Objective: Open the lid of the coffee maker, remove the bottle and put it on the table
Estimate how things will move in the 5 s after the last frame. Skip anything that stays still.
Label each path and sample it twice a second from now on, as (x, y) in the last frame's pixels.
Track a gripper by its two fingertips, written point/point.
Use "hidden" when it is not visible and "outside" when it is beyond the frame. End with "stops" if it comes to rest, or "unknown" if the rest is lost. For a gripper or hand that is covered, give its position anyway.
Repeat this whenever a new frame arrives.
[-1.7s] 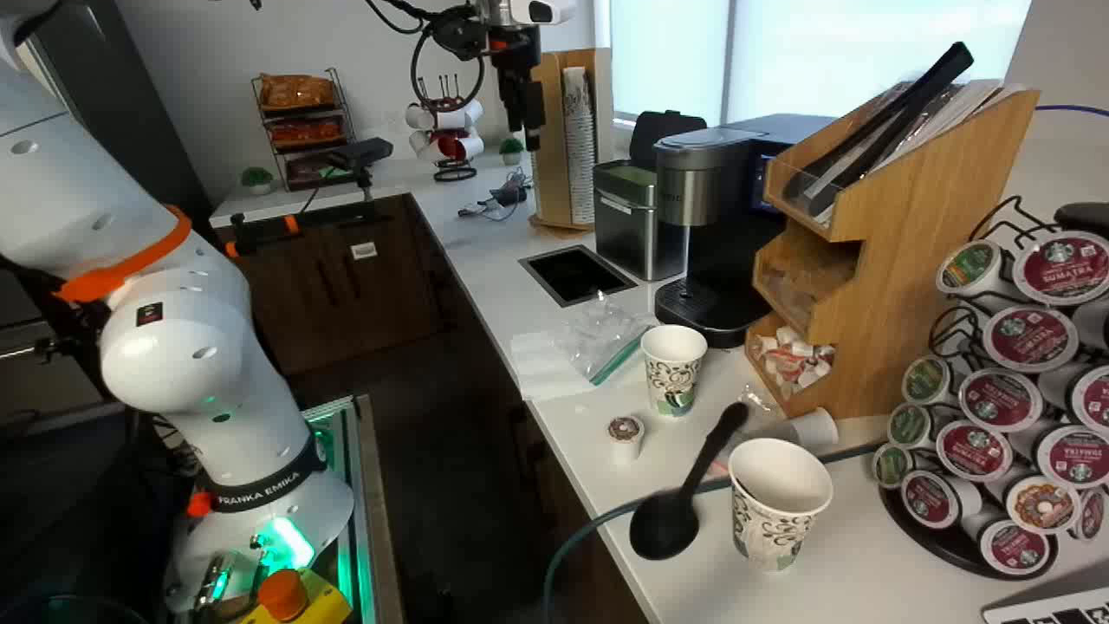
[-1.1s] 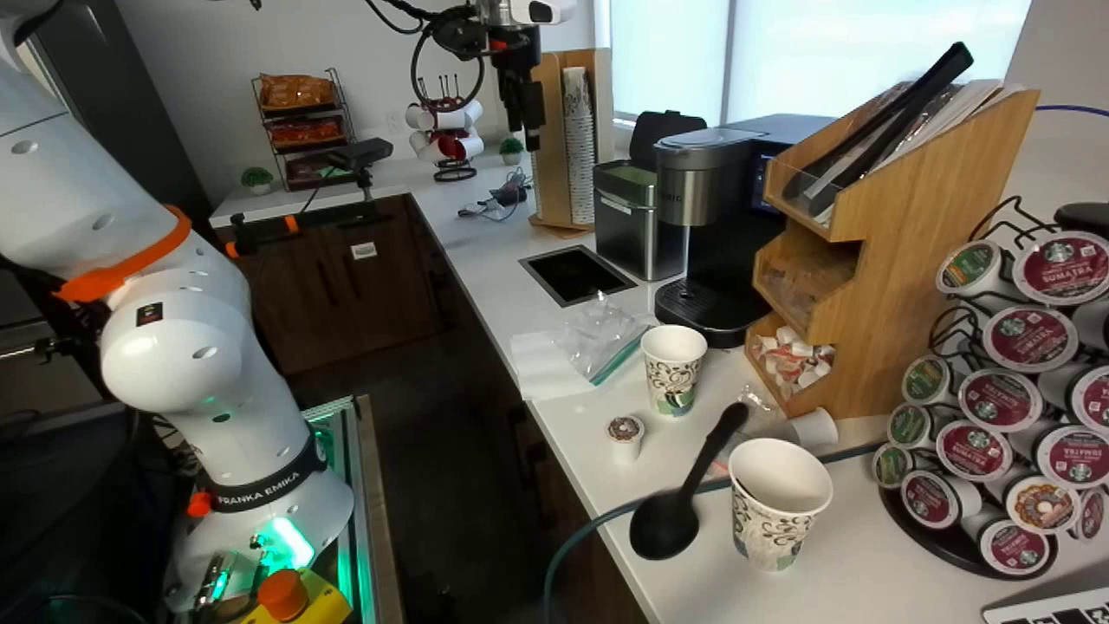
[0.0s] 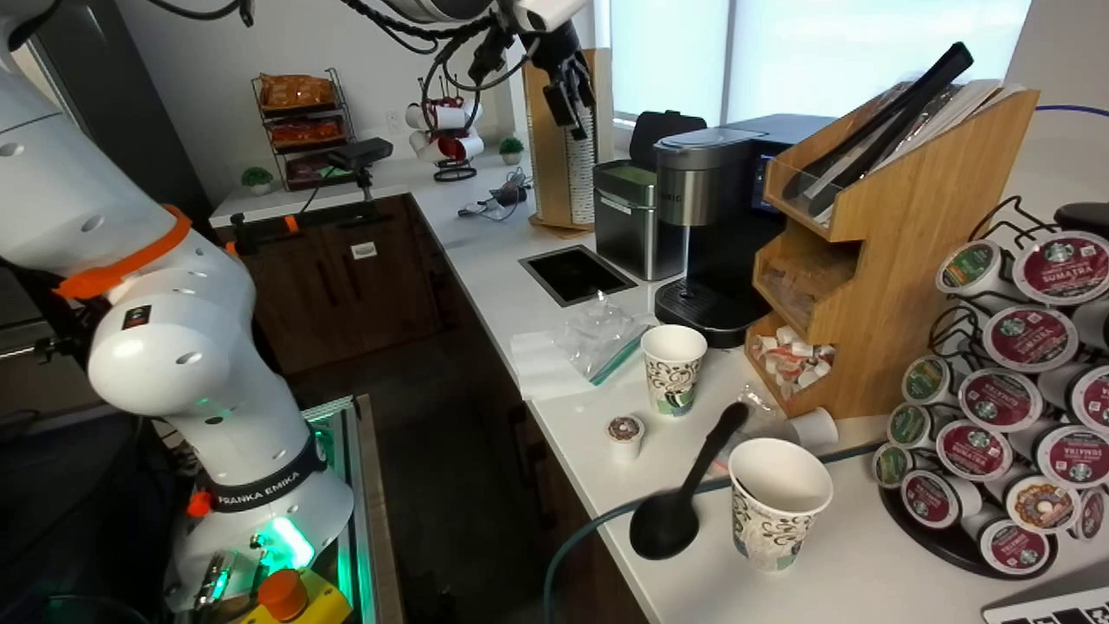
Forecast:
gripper: (583, 139)/(591, 108) (583, 145)/(599, 110) (598, 131)/(613, 89) (612, 130)/(626, 81) (640, 121)/(655, 60) (625, 149)/(645, 92) (635, 164)/(657, 108) (638, 171)/(662, 116) (653, 180)/(680, 126) (661, 169)/(687, 116) (667, 161)/(693, 108)

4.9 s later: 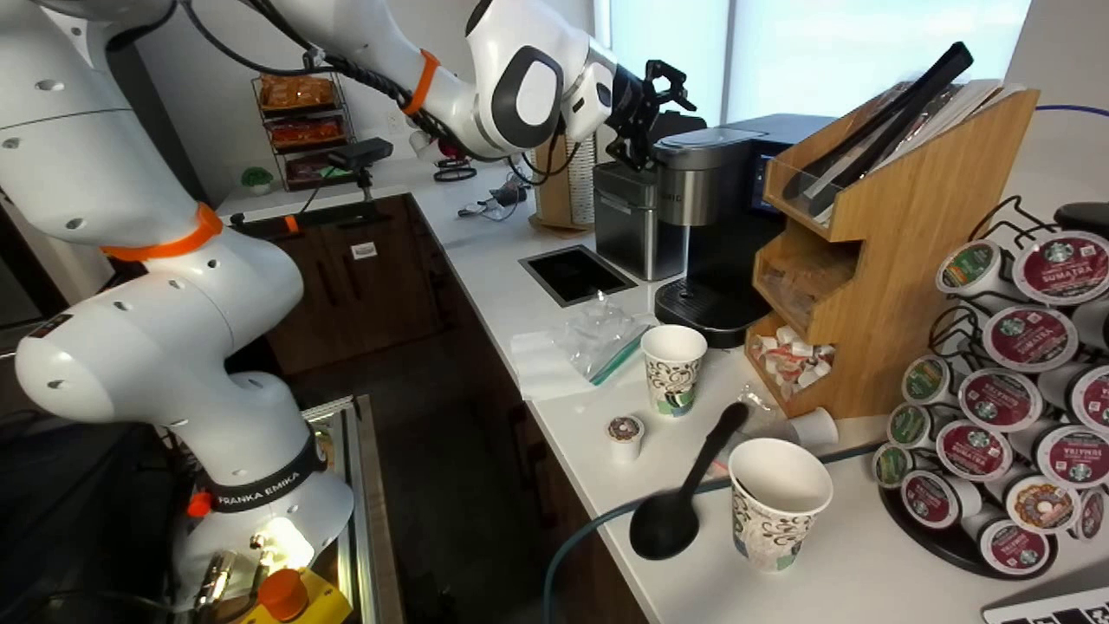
coffee maker lid: (710, 144) (711, 130) (715, 116) (733, 103) stops
gripper: (665, 167)/(690, 115) (668, 158)/(692, 105) (695, 81)/(711, 17) (670, 65)/(680, 6) (644, 104)/(652, 54) (618, 101)/(619, 64) (623, 104)/(621, 70) (636, 128)/(622, 94) (654, 127)/(636, 100) (657, 151)/(631, 129) (701, 156)/(665, 146)

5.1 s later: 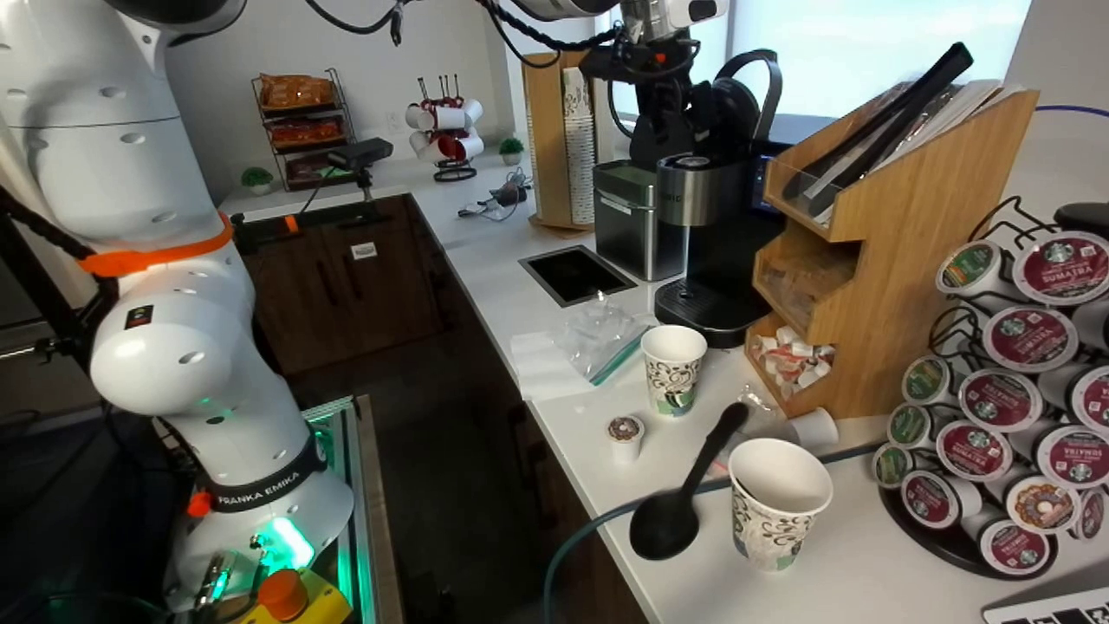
small white coffee pod: (691, 168) (691, 168) (691, 168) (691, 168) (691, 168) (691, 167) (694, 160) (694, 133) (644, 111) (561, 105) (560, 130)
gripper: (701, 154)/(665, 144) (712, 153)/(676, 142) (710, 164)/(675, 154) (711, 165)/(677, 154) (712, 168)/(683, 159) (711, 164)/(690, 159) (712, 161)/(693, 157) (719, 121)/(699, 118) (668, 82)/(646, 78) (584, 94)/(562, 87) (582, 118)/(562, 111)

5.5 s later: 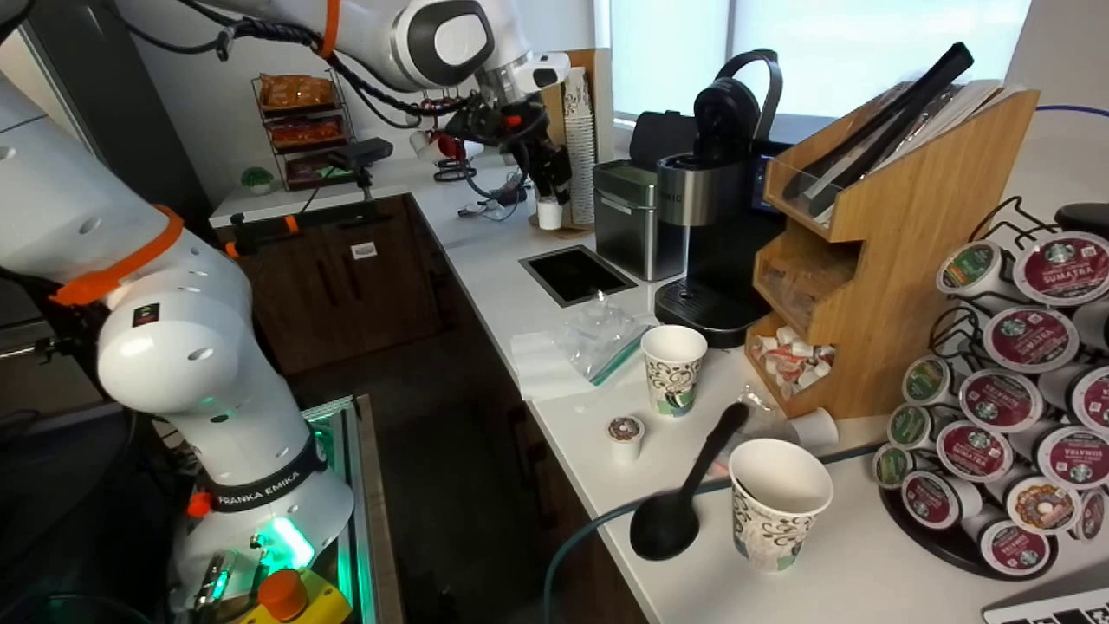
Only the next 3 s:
small white coffee pod: (549, 213) (555, 260) (563, 277) (580, 292) (591, 302) stops
gripper: (566, 201)/(549, 196) (571, 259)/(558, 250) (577, 272)/(564, 263) (594, 285)/(582, 276) (604, 294)/(592, 285) (610, 295)/(590, 281) (593, 260)/(574, 244)

